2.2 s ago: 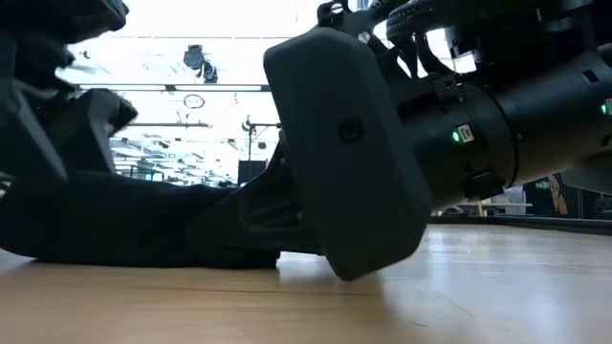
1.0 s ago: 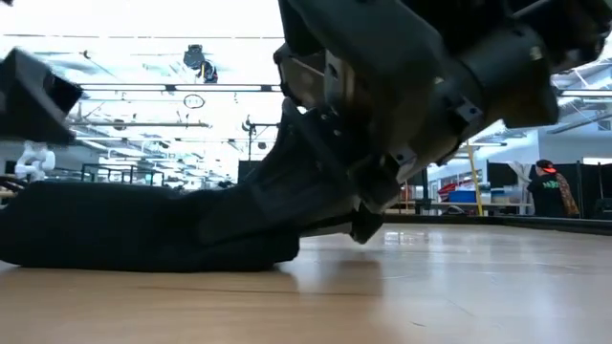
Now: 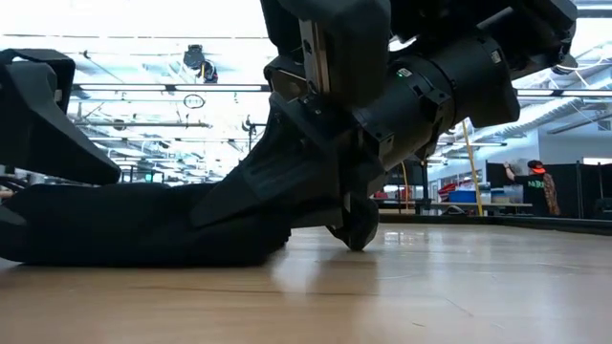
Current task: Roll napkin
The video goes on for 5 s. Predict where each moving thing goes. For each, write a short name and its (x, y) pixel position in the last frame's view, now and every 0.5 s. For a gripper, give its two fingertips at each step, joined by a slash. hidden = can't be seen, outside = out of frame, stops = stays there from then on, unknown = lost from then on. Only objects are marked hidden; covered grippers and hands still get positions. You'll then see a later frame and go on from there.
black rolled napkin: (140, 226) (151, 230) (177, 232) (205, 229) (218, 229) (228, 229) (236, 229) (240, 225) (233, 221) (214, 221) (205, 221)
robot's left gripper: (114, 183)/(17, 243) (134, 242)/(70, 292) (134, 280)/(124, 287) (158, 249)/(147, 250) (179, 257)/(172, 251) (188, 249)/(183, 239) (205, 245)/(202, 235) (219, 182)/(190, 127) (204, 145)/(150, 141) (201, 179)/(152, 213) (206, 194)/(168, 227)
robot's right gripper: (208, 276)/(211, 279) (209, 282)/(212, 285) (221, 277)/(238, 291) (323, 148)/(323, 158) (283, 258)/(300, 206) (238, 266)/(266, 222) (256, 298)/(282, 260) (266, 289)/(282, 270) (261, 283)/(272, 274) (242, 295)/(254, 295) (240, 306)/(251, 306)

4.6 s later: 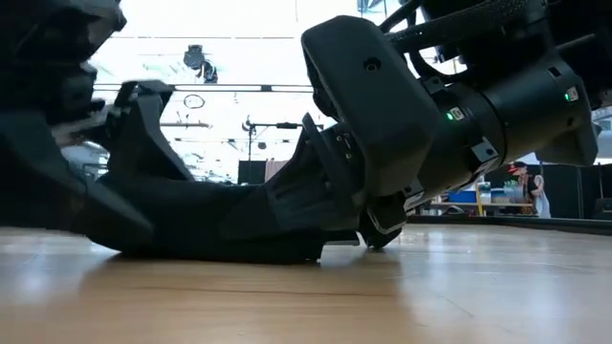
black rolled napkin: (210, 221) (205, 221) (213, 223) (237, 228) (261, 230) (264, 231) (267, 233) (258, 228) (242, 220) (223, 217) (225, 218)
robot's left gripper: (201, 194)/(152, 233) (205, 195)/(171, 224) (196, 220)/(191, 223) (214, 243)/(207, 242) (238, 242)/(235, 232) (238, 246)/(236, 237) (235, 247)/(233, 238) (229, 250)/(226, 240) (227, 189)/(196, 135) (177, 161)/(116, 137) (181, 146)/(122, 157)
robot's right gripper: (240, 297)/(252, 296) (240, 306)/(251, 307) (243, 278)/(257, 279) (314, 176)/(316, 167) (283, 260)/(288, 198) (289, 277)/(296, 232) (276, 276)/(293, 232) (274, 280)/(281, 269) (271, 281)/(276, 278) (259, 292)/(264, 292) (258, 291)/(264, 292)

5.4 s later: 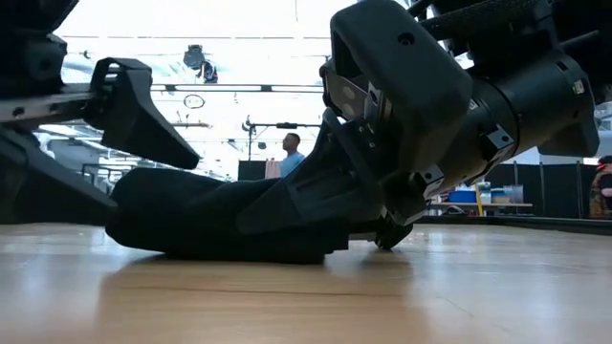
black rolled napkin: (226, 217) (230, 219) (241, 223) (256, 227) (260, 228) (257, 229) (252, 227) (247, 222) (244, 221) (248, 221) (255, 223)
robot's left gripper: (197, 162)/(114, 213) (207, 189)/(179, 215) (191, 226)/(185, 229) (212, 237)/(206, 236) (208, 244)/(204, 239) (199, 252)/(194, 245) (194, 258)/(189, 252) (194, 255)/(180, 236) (195, 124)/(150, 74) (213, 177)/(164, 187) (224, 212)/(217, 220)
robot's right gripper: (259, 294)/(265, 296) (257, 292)/(263, 294) (268, 260)/(279, 256) (327, 100)/(321, 110) (418, 178)/(370, 134) (286, 245)/(296, 195) (276, 267)/(286, 248) (280, 258)/(282, 254) (281, 264)/(284, 261) stops

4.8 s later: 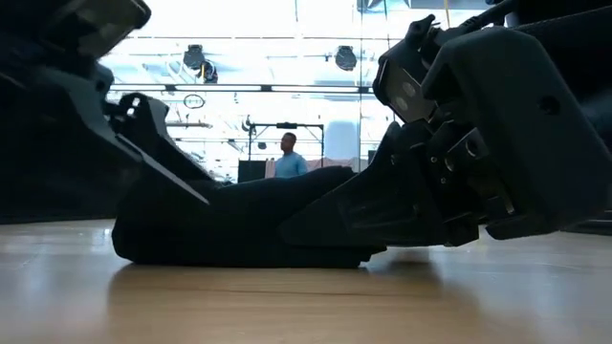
black rolled napkin: (249, 221) (264, 226) (285, 228) (306, 230) (292, 233) (282, 230) (274, 226) (267, 223) (266, 223) (277, 224) (293, 224)
robot's left gripper: (226, 194)/(205, 211) (224, 240)/(221, 242) (253, 242)/(252, 240) (266, 247)/(267, 240) (250, 247)/(250, 238) (253, 248)/(250, 234) (231, 168)/(207, 134) (185, 134)/(132, 122) (241, 193)/(206, 223) (253, 227)/(238, 244) (250, 253)/(243, 257)
robot's right gripper: (282, 266)/(285, 265) (301, 275)/(304, 260) (394, 165)/(359, 134) (384, 268)/(355, 193) (344, 284)/(336, 239) (335, 286)/(333, 274) (322, 283)/(323, 281) (309, 290)/(311, 291) (311, 295)/(313, 297) (312, 296)/(314, 298) (356, 262)/(350, 252)

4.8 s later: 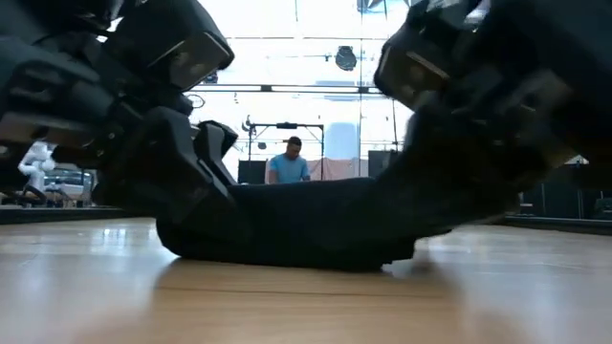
black rolled napkin: (286, 225) (301, 224) (309, 227) (310, 230) (311, 232) (312, 233) (312, 231) (311, 233) (308, 238) (305, 238) (301, 237)
robot's left gripper: (249, 247)/(244, 251) (250, 265)/(244, 265) (255, 268)/(252, 262) (261, 264)/(260, 256) (262, 263)/(260, 255) (280, 249)/(271, 216) (290, 63)/outside (307, 197)/(295, 196) (281, 221)/(280, 221) (264, 226)/(261, 225) (261, 221)/(258, 220)
robot's right gripper: (321, 288)/(322, 287) (412, 174)/(383, 174) (349, 199)/(352, 186) (328, 207)/(330, 206) (306, 224)/(306, 224) (312, 239)/(312, 239) (315, 246)/(315, 246) (317, 249)/(317, 249) (319, 258)/(319, 258) (320, 259)/(320, 259) (308, 161)/(308, 161)

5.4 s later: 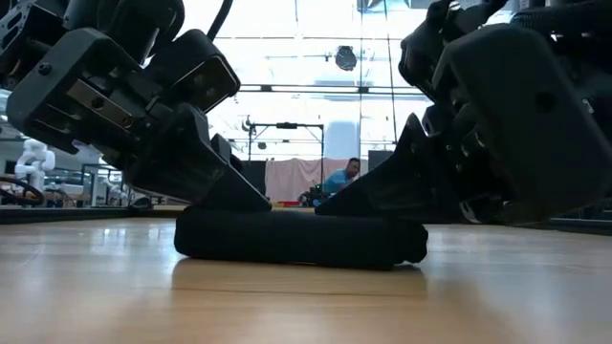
black rolled napkin: (300, 239) (290, 223) (290, 223) (289, 223) (288, 223) (288, 224) (279, 225) (268, 231) stops
robot's left gripper: (263, 216)/(260, 215) (274, 128)/(272, 125) (247, 106)/(242, 101) (232, 71)/(217, 53) (211, 113)/(151, 110) (231, 165)/(207, 161) (240, 165)/(219, 158) (226, 208)/(207, 206) (224, 227)/(222, 225) (221, 249)/(221, 245) (203, 270)/(204, 267)
robot's right gripper: (318, 241)/(318, 241) (305, 150)/(305, 150) (311, 144)/(311, 144) (344, 119)/(344, 120) (415, 148)/(394, 148) (350, 215)/(355, 218) (347, 237)/(349, 238) (339, 250)/(341, 252) (339, 240)/(341, 244) (397, 169)/(368, 154) (313, 257)/(318, 229)

